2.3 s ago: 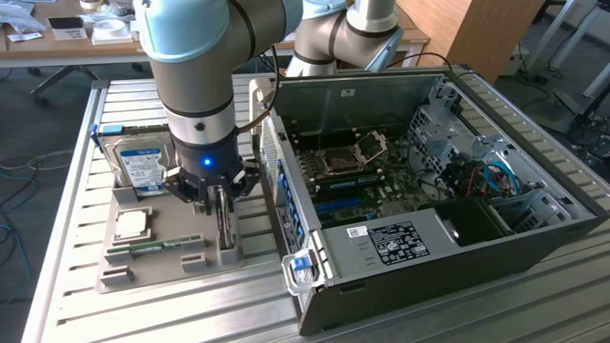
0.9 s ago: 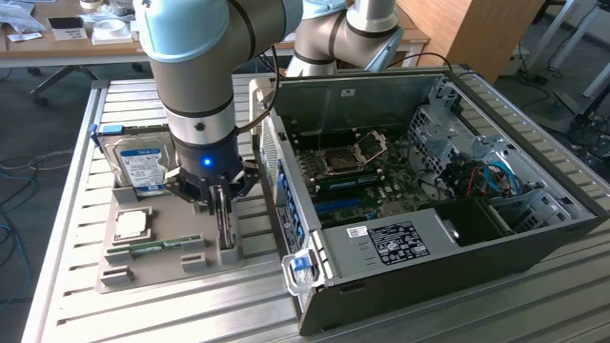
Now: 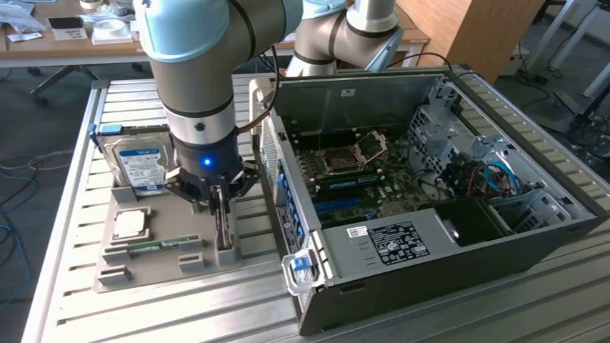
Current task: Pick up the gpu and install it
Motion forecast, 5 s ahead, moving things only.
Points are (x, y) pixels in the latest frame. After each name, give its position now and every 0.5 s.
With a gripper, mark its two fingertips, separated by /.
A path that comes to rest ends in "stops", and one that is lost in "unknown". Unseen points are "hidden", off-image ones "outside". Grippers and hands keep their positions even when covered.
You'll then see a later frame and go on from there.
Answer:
graphics card: (221, 212) (221, 212) (221, 212) (222, 212) (222, 211) (222, 211) (221, 207) (221, 204) (220, 200) (219, 195) (218, 189)
gripper: (227, 210)/(216, 211) (227, 210)/(216, 211) (227, 210)/(216, 211) (227, 209)/(216, 211) (227, 209)/(216, 211) (227, 208)/(216, 210) (226, 205)/(216, 206) (226, 201)/(215, 202) (225, 196)/(214, 198) (225, 191)/(213, 192) (224, 185)/(212, 187)

